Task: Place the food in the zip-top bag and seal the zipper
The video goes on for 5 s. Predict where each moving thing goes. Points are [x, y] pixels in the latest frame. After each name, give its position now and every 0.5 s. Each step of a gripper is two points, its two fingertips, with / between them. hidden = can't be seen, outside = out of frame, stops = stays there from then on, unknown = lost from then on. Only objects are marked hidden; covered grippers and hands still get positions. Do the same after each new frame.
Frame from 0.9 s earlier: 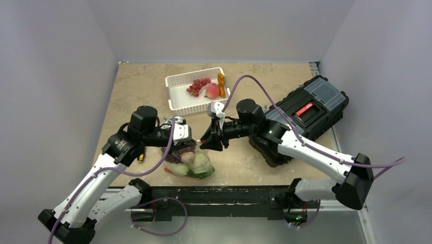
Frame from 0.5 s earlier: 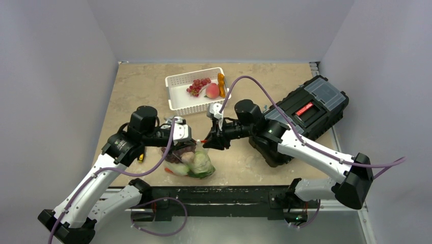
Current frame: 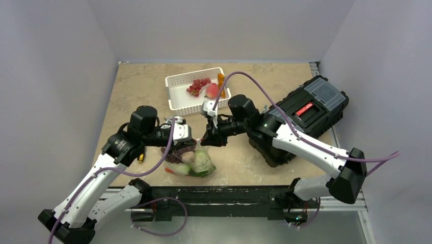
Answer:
clear zip-top bag of food: [189, 160] [190, 158] [190, 158] [190, 158] [193, 153] [196, 151] [194, 156] [193, 156] [201, 146] [214, 134] [213, 130]
robot's left gripper: [196, 142]/[197, 143] [197, 132]/[198, 151] [203, 134]/[204, 143] [204, 139]/[204, 141] [203, 134]/[204, 136] [202, 134]/[202, 136] [200, 138]/[200, 140] [200, 139]/[200, 141] [199, 131]/[200, 133] [187, 134]/[188, 136] [172, 123]/[181, 136]
robot's right gripper: [201, 144]/[201, 141] [204, 142]/[205, 141] [204, 142]/[204, 141] [203, 142]/[203, 141] [210, 132]/[211, 131] [216, 130]/[217, 129] [199, 141]/[202, 131] [202, 143]/[202, 141] [225, 112]/[226, 112] [231, 109]/[232, 109] [228, 107]/[229, 107]

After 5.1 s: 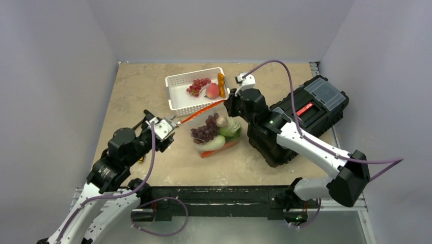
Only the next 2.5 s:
clear zip-top bag of food: [213, 129] [206, 126] [195, 145] stops
robot's left gripper: [163, 120]/[175, 132] [147, 115]/[162, 124] [145, 114]/[160, 123] [144, 114]/[159, 122] [143, 114]/[159, 122] [121, 111]/[142, 116]
robot's right gripper: [225, 102]/[226, 101] [217, 105]/[218, 105] [195, 158]/[195, 157] [188, 171]/[195, 161] [198, 134]/[215, 119] [258, 96]/[284, 93]

